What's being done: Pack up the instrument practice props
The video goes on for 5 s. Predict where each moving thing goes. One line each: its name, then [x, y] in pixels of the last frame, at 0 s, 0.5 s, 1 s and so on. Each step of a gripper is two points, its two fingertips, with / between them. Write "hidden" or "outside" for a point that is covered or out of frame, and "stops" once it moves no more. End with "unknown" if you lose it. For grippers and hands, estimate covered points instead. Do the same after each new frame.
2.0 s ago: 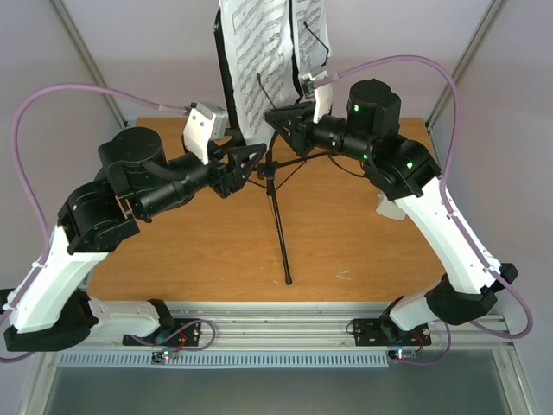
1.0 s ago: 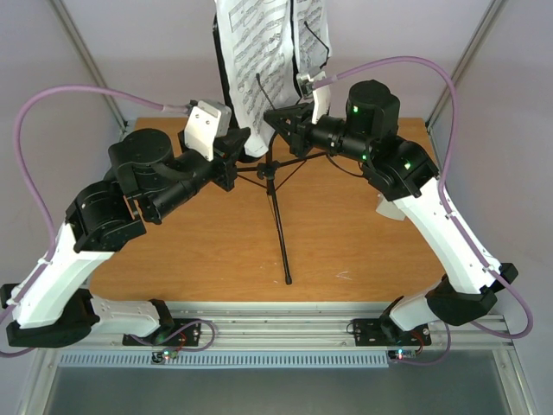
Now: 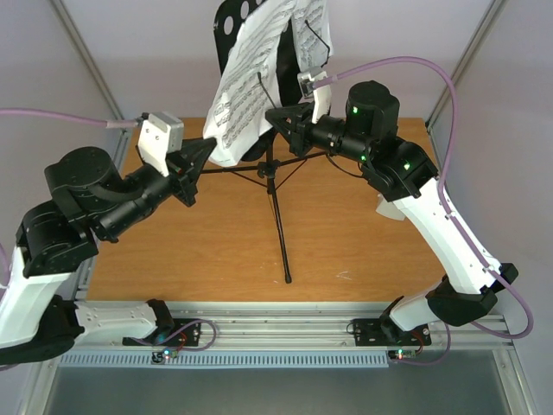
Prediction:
sheet music page: [247, 88] [216, 102] [205, 124] [239, 165] [267, 202] [288, 231] [322, 243] [359, 235] [368, 233] [360, 237] [358, 239]
robot's left gripper: [213, 141]/[214, 141] [178, 166]/[178, 166] [171, 193]/[171, 193] [208, 228]/[208, 228] [249, 258]/[249, 259] [292, 269]/[292, 269] [328, 278]/[328, 278] [363, 268]/[363, 268] [346, 258]/[346, 258] [336, 259]/[336, 259] [335, 260]/[336, 260]
robot's right gripper: [268, 115]/[269, 114] [267, 115]/[268, 113] [265, 116]/[270, 110] [273, 146]/[300, 119] [339, 176]/[378, 157] [372, 188]/[416, 175] [382, 191]/[427, 179] [393, 192]/[439, 183] stops

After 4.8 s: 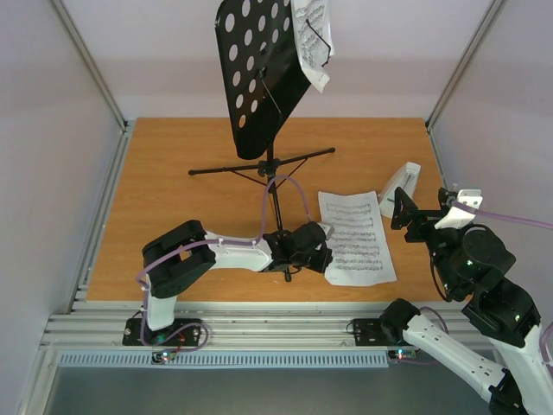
robot's left gripper: [331, 259]/[331, 259] [331, 254]/[346, 261] [300, 228]/[325, 242] [332, 242]/[348, 274] [328, 152]/[364, 183] [299, 90]/[346, 106] [278, 69]/[326, 75] [291, 70]/[335, 72] [295, 81]/[337, 83] [307, 78]/[351, 89] [286, 78]/[332, 104]
robot's right gripper: [393, 194]/[440, 185] [392, 194]/[439, 185] [349, 181]/[390, 164] [330, 119]/[367, 101] [343, 79]/[372, 66] [334, 57]/[353, 41] [329, 52]/[338, 36] [328, 52]/[336, 36] [326, 54]/[332, 39] [326, 62]/[339, 41] [339, 119]/[362, 102]

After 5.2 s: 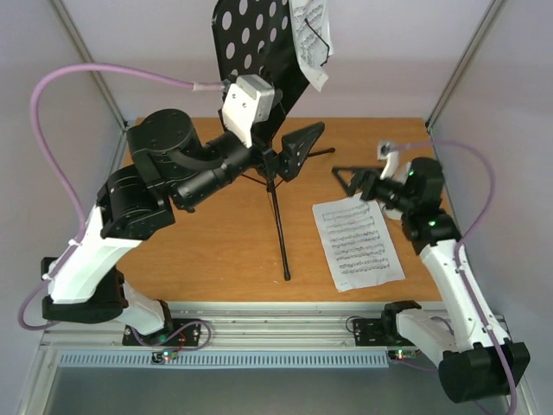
sheet music page: [311, 38] [311, 38] [311, 38] [288, 42] [273, 43] stops
black perforated music stand: [264, 105] [264, 105] [264, 105] [236, 103] [218, 102] stops
robot's left gripper: [281, 94]/[322, 127] [285, 129]/[317, 165] [279, 136]/[310, 172] [268, 137]/[300, 173] [241, 134]/[278, 164] [224, 102]/[272, 119] [222, 93]/[268, 98] [224, 87]/[267, 88] [232, 79]/[265, 78] [244, 79]/[264, 79] [257, 81]/[259, 81]
robot's right gripper: [330, 176]/[351, 165] [282, 248]/[301, 233] [264, 266]/[284, 248] [230, 278]/[249, 255] [212, 278]/[231, 252] [246, 266]/[268, 240] [276, 212]/[306, 187] [283, 212]/[314, 187] [289, 175]/[324, 152] [290, 146]/[325, 125] [289, 106]/[319, 86]

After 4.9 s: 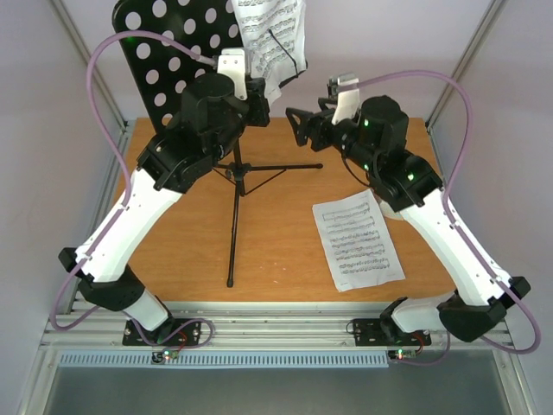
sheet music page: [270, 43] [270, 42] [269, 42] [269, 42] [270, 46] [261, 53] [243, 69] [246, 104] [267, 170] [325, 216] [386, 211]
robot's left gripper: [257, 81]/[261, 81] [254, 79]/[255, 79] [255, 79]/[255, 79] [255, 79]/[255, 79] [255, 83]/[255, 83] [246, 92]/[247, 92] [230, 120]/[230, 120] [237, 161]/[238, 161] [259, 195]/[259, 195] [328, 232]/[328, 232] [378, 232]/[378, 232]
robot's right gripper: [288, 116]/[319, 96] [278, 81]/[298, 63] [279, 64]/[289, 53] [272, 55]/[281, 43] [275, 49]/[276, 48] [277, 47]/[278, 46] [279, 45]/[280, 45] [267, 68]/[294, 40] [309, 95]/[347, 67] [371, 174]/[414, 163] [427, 212]/[477, 212]

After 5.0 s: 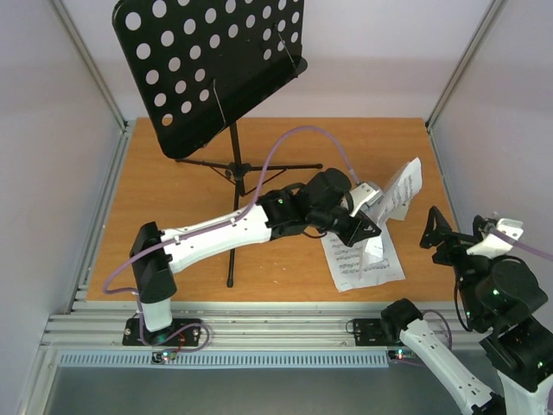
sheet music page: [386, 211] [371, 220] [359, 219] [355, 224] [334, 233] [346, 241] [354, 245] [350, 246] stops
robot's left gripper: [378, 232]/[378, 232] [339, 248]/[339, 248] [328, 250]/[328, 250] [331, 253]/[331, 253] [320, 259]/[320, 259] [339, 269]/[339, 269] [356, 274]/[356, 274] [330, 264]/[353, 273] [259, 247]/[290, 261] [212, 255]/[244, 258] [234, 268]/[263, 272]
robot's right gripper: [427, 212]/[477, 212] [422, 217]/[471, 215] [409, 215]/[456, 212] [408, 215]/[455, 212] [408, 215]/[455, 212] [408, 215]/[454, 212] [407, 216]/[453, 213] [409, 216]/[455, 213] [414, 216]/[461, 215] [399, 210]/[444, 207] [393, 209]/[436, 205]

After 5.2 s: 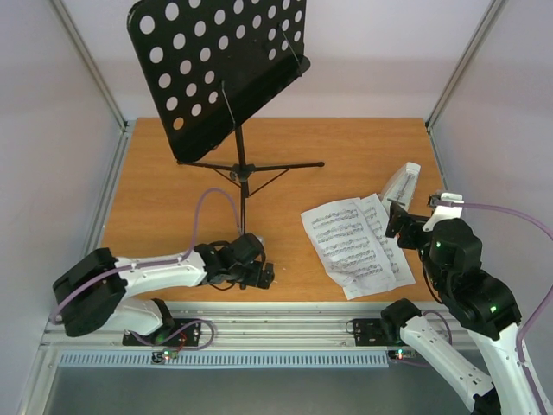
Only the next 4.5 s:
black perforated music stand: [226, 104] [251, 107] [269, 110] [269, 110] [269, 110] [269, 110] [269, 110] [269, 110] [272, 109] [274, 109]
robot's left gripper: [245, 271]/[274, 277] [277, 272]/[306, 282] [281, 266]/[309, 275] [224, 230]/[253, 231] [228, 198]/[249, 198] [252, 185]/[267, 188] [256, 178]/[265, 177] [259, 180]/[265, 179] stops
robot's right gripper: [389, 209]/[432, 205] [383, 209]/[425, 204] [370, 210]/[408, 204] [316, 216]/[342, 211] [282, 210]/[308, 203] [323, 199]/[351, 196] [323, 203]/[351, 199] stops

